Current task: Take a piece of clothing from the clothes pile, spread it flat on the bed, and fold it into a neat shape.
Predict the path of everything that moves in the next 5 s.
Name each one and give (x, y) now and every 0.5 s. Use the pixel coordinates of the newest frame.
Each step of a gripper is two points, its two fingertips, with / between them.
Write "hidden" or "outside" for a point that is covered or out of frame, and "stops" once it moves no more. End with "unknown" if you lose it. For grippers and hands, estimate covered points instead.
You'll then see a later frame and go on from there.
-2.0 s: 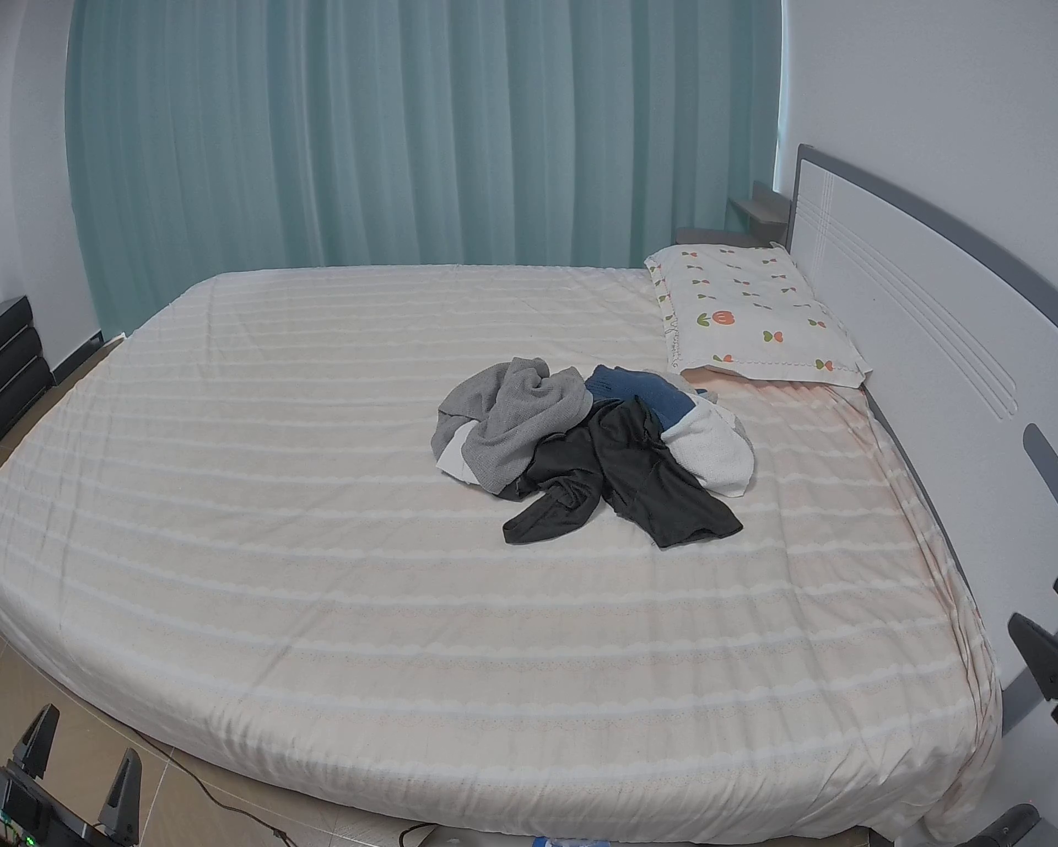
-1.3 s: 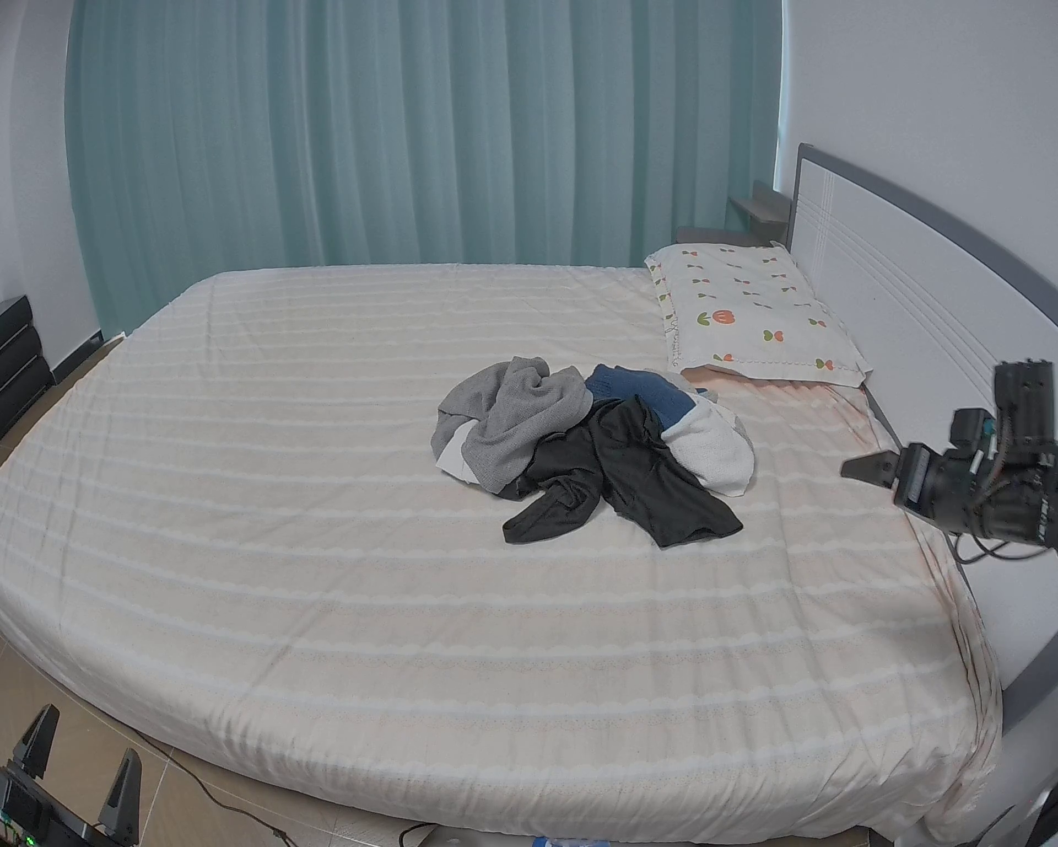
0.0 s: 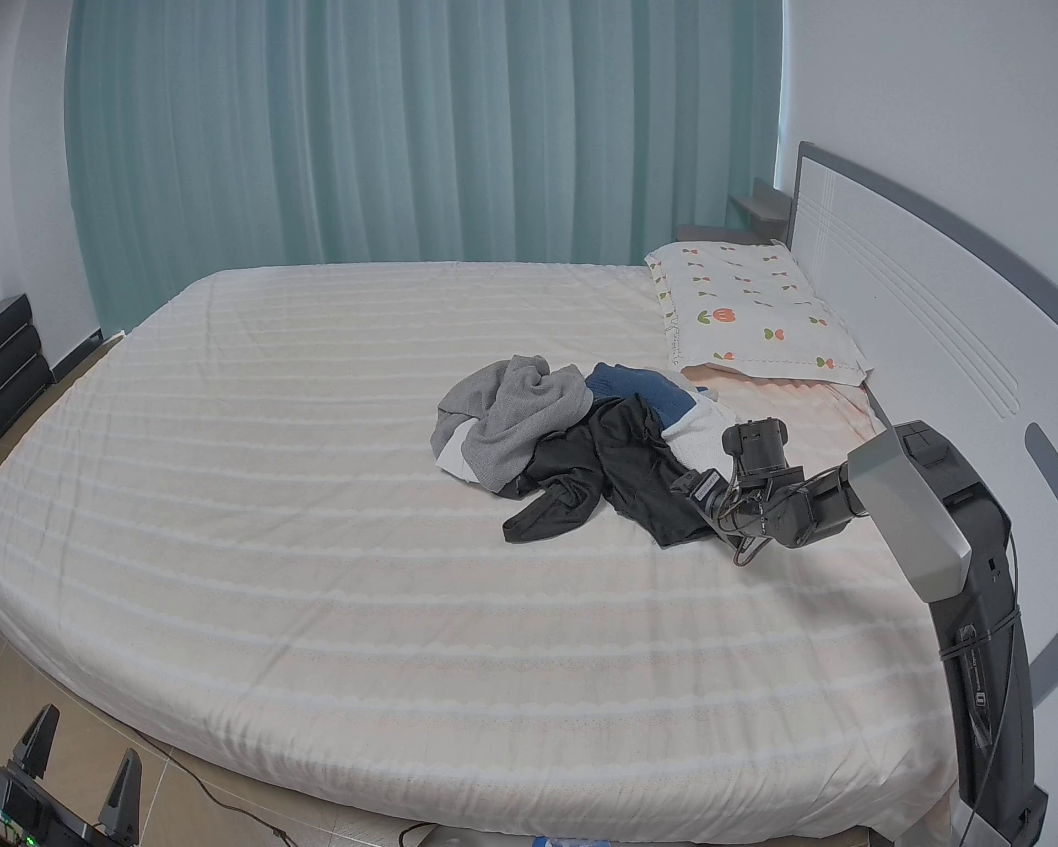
black T-shirt: (622, 475) (622, 475) (622, 475) (622, 475) (622, 475) (620, 474) (617, 474) (615, 473) (613, 475) (652, 511) (691, 547)
robot's left gripper: (55, 707)/(131, 750) (55, 707)/(131, 750) (55, 707)/(131, 750) (55, 707)/(131, 750) (55, 707)/(131, 750) (55, 707)/(131, 750) (55, 707)/(131, 750) (55, 707)/(131, 750) (55, 707)/(131, 750) (38, 691)/(111, 736) (43, 587)/(113, 643)
robot's right gripper: (680, 478)/(721, 524) (681, 487)/(711, 518) (694, 514)/(697, 516) (708, 556)/(712, 561) (684, 462)/(723, 511) (677, 486)/(717, 530) (668, 484)/(708, 526) (684, 506)/(687, 509) (696, 524)/(698, 527) (736, 529)/(738, 533) (798, 487)/(800, 491)

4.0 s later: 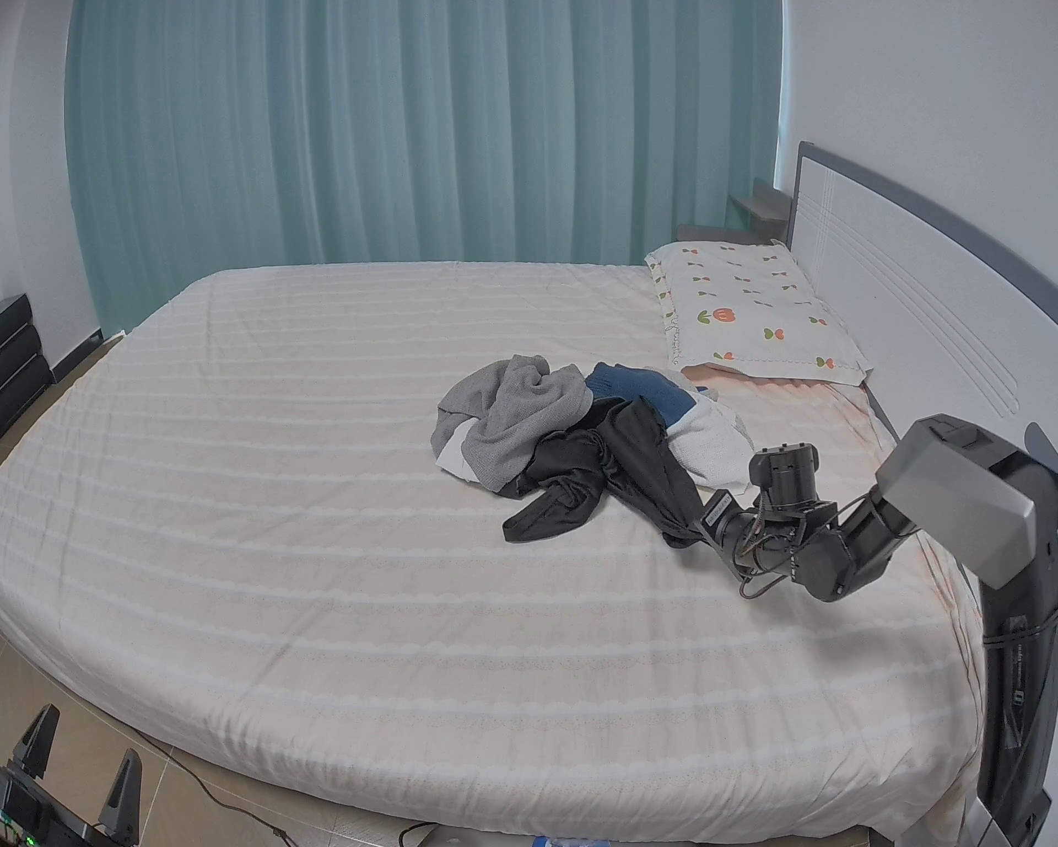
black T-shirt: (613, 475) (652, 511) (691, 547) (708, 541) (704, 539) (691, 548) (686, 551) (703, 523) (680, 504) (657, 486) (631, 489)
robot's left gripper: (55, 707)/(131, 750) (38, 691)/(111, 736) (43, 587)/(113, 643) (236, 571)/(319, 612) (399, 643)/(492, 683) (487, 629)/(580, 653) (507, 609)/(597, 625) (515, 597)/(600, 598) (539, 597)/(544, 597) (484, 532)/(489, 531) (404, 353)/(410, 350)
robot's right gripper: (696, 524)/(698, 527) (736, 529)/(738, 533) (798, 487)/(800, 491) (819, 389)/(820, 395) (765, 430)/(766, 436) (746, 413)/(747, 420) (734, 399)/(735, 406) (770, 309)/(770, 318) (789, 305)/(789, 312) (782, 340)/(783, 346) (821, 164)/(823, 170)

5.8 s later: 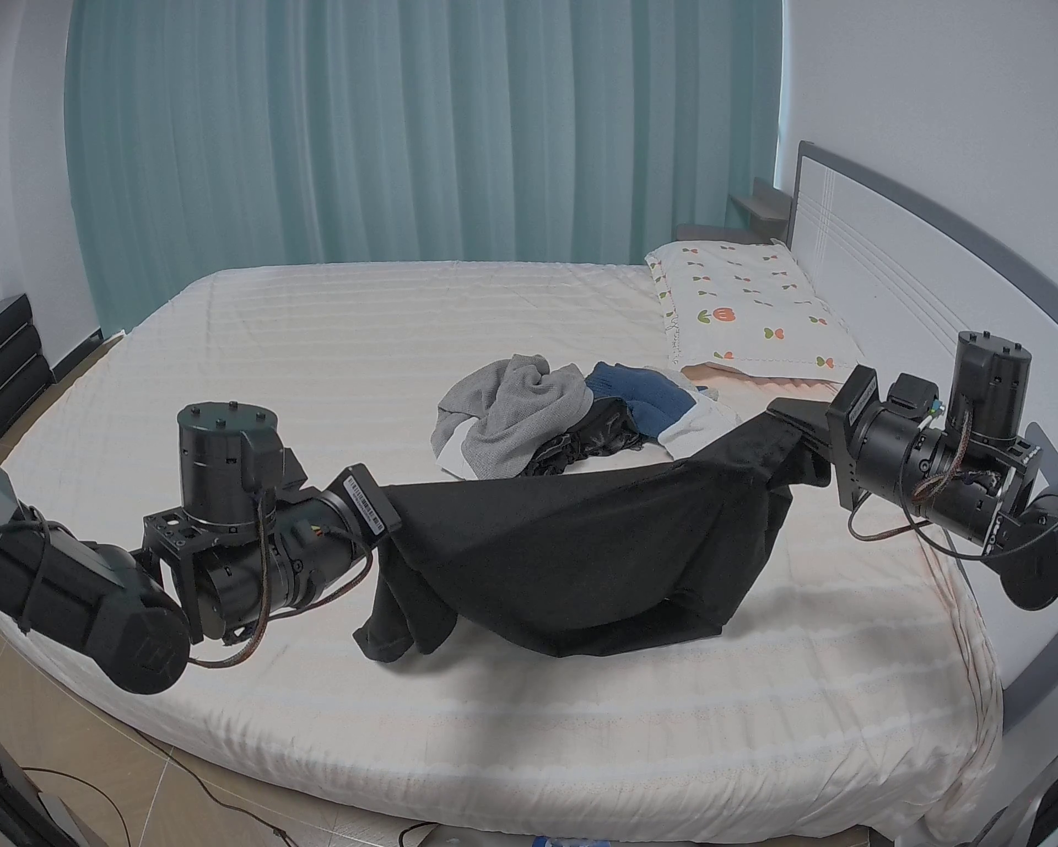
black T-shirt: (585, 546) (585, 553) (591, 550) (594, 543) (593, 539) (593, 539) (592, 542) (591, 543) (589, 546) (605, 526) (640, 470)
robot's left gripper: (401, 513)/(406, 509) (399, 528)/(404, 524) (395, 520)/(399, 516) (391, 511)/(395, 507) (386, 503)/(390, 499) (383, 499)/(387, 494) (382, 498)/(387, 493) (381, 494)/(385, 489) (381, 495)/(385, 491) (380, 489)/(384, 484) (366, 443)/(370, 438)
robot's right gripper: (776, 404)/(777, 409) (770, 427)/(771, 432) (773, 425)/(775, 430) (783, 389)/(785, 394) (787, 382)/(788, 387) (786, 383)/(788, 388) (788, 382)/(789, 387) (786, 381)/(788, 386) (782, 389)/(784, 394) (824, 345)/(825, 350) (955, 161)/(955, 169)

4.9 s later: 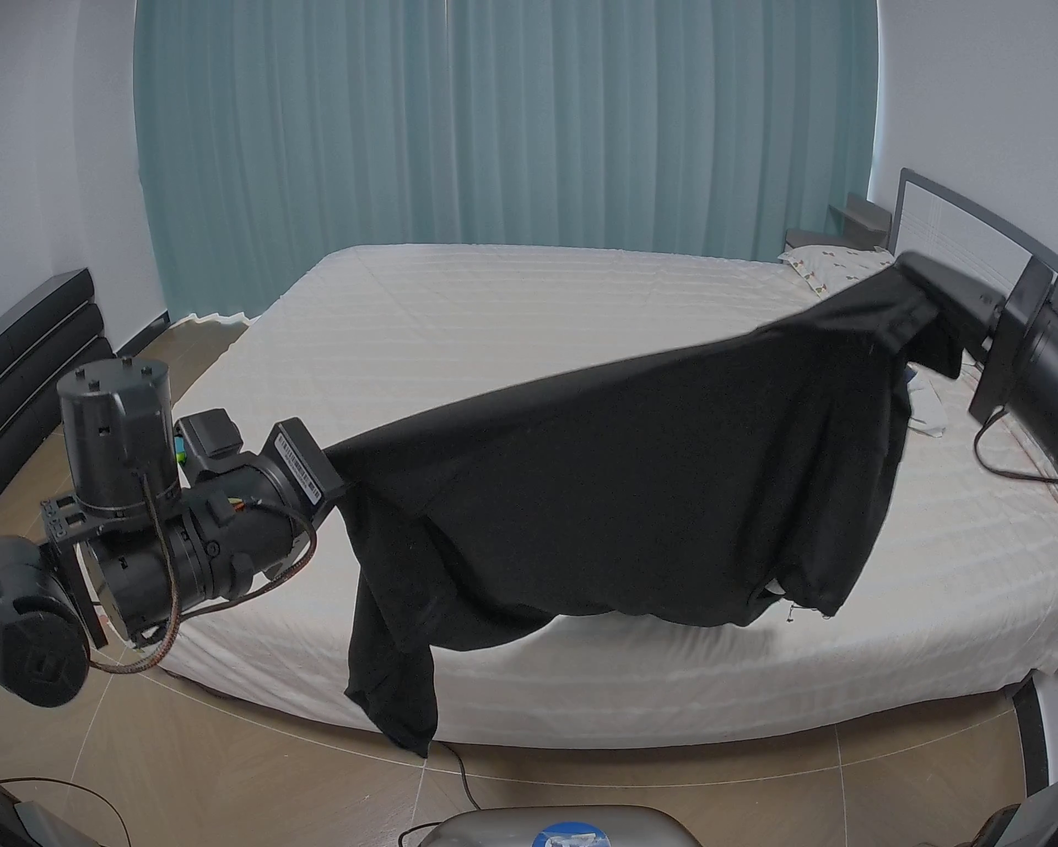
black T-shirt: (636, 480) (653, 432) (608, 477) (591, 534) (581, 593) (572, 652) stops
robot's left gripper: (368, 458)/(372, 452) (380, 417)/(384, 411) (413, 438)/(416, 432) (431, 458)/(434, 454) (446, 492)/(449, 488) (421, 548)/(465, 493) (383, 533)/(423, 479) (366, 506)/(407, 453) (392, 575)/(439, 524) (417, 582)/(469, 534) (405, 582)/(461, 543)
robot's right gripper: (930, 218)/(929, 226) (904, 113)/(905, 120) (804, 188)/(807, 193) (764, 266)/(766, 271) (726, 358)/(728, 362) (673, 418)/(717, 464) (718, 411)/(759, 457) (728, 440)/(766, 484) (736, 482)/(766, 535) (746, 483)/(768, 541) (745, 486)/(768, 544)

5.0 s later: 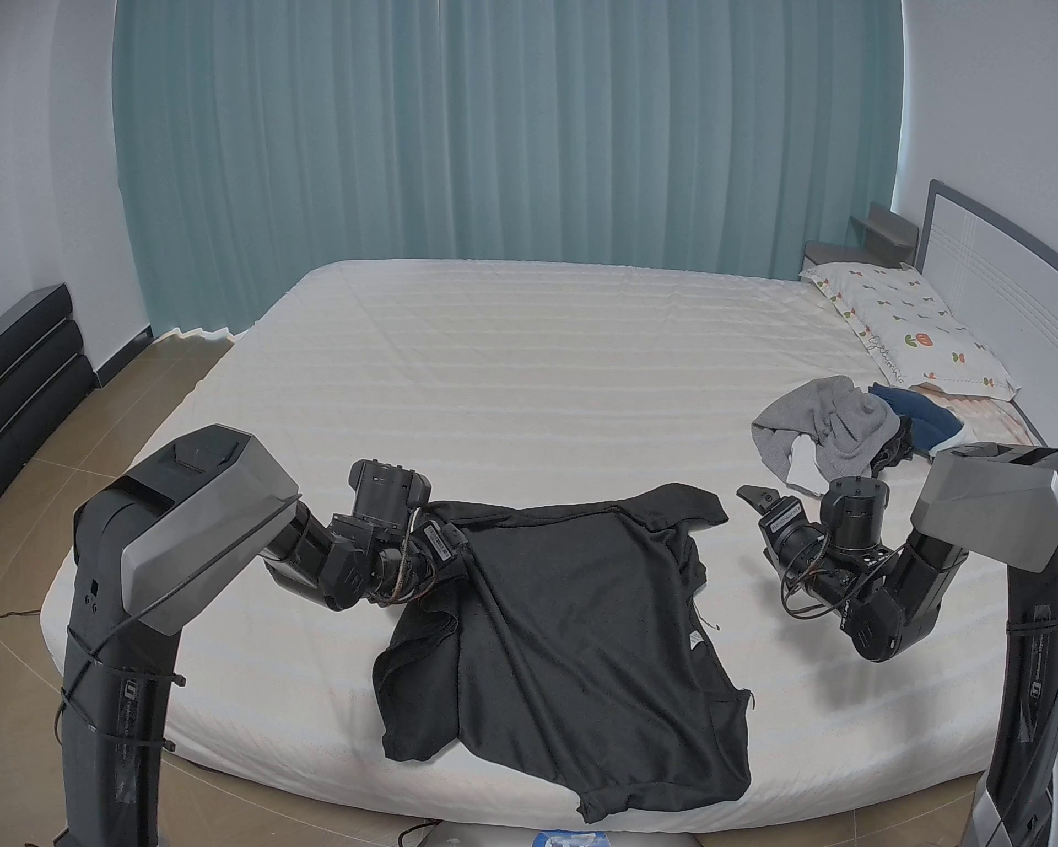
black T-shirt: (569, 652) (559, 643) (549, 635) (549, 637) (550, 639) (550, 639) (552, 635) stops
robot's left gripper: (405, 582)/(461, 543) (403, 526)/(405, 524) (367, 465)/(369, 463) (343, 502)/(378, 458) (334, 519)/(373, 470) (326, 570)/(367, 518) (334, 594)/(372, 538) (343, 604)/(381, 549) (342, 613)/(382, 559) (333, 622)/(376, 572) (330, 628)/(373, 579)
robot's right gripper: (745, 486)/(768, 544) (743, 487)/(767, 545) (733, 497)/(761, 552) (715, 514)/(748, 565) (698, 506)/(735, 554) (679, 490)/(719, 534) (710, 472)/(712, 475) (727, 397)/(729, 399) (703, 432)/(742, 471) (708, 515)/(747, 556) (692, 527)/(732, 571)

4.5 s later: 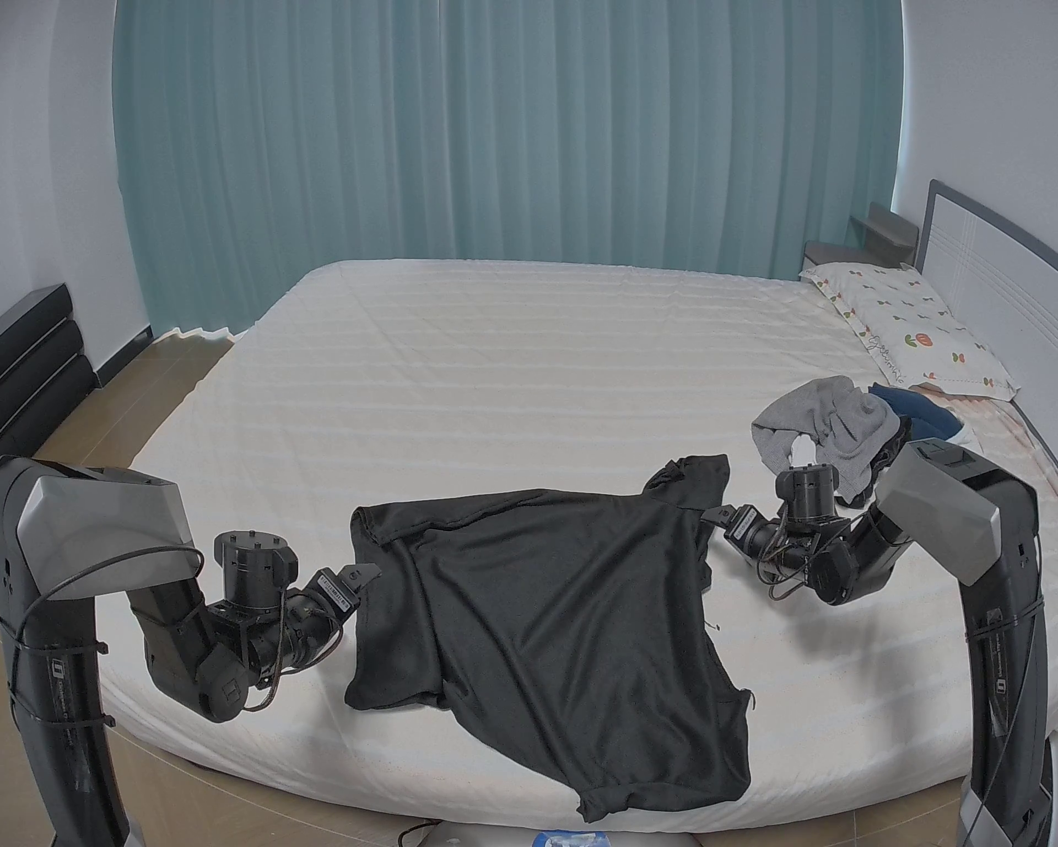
black T-shirt: (559, 630) (559, 630) (559, 630) (559, 630) (567, 621) (572, 616) (572, 617) (572, 607) (572, 596) stops
robot's left gripper: (333, 622)/(376, 572) (330, 628)/(373, 579) (329, 626)/(372, 577) (328, 626)/(372, 577) (331, 633)/(375, 585) (326, 643)/(376, 602) (321, 636)/(371, 595) (326, 657)/(377, 615) (343, 681)/(398, 644) (352, 681)/(410, 646) (358, 667)/(361, 665)
robot's right gripper: (708, 515)/(747, 556) (692, 527)/(732, 571) (710, 558)/(713, 561) (718, 537)/(720, 540) (752, 493)/(755, 495) (780, 482)/(785, 486) (761, 501)/(801, 540) (776, 547)/(806, 604) (763, 570)/(792, 625) (763, 582)/(793, 636) (743, 619)/(783, 662)

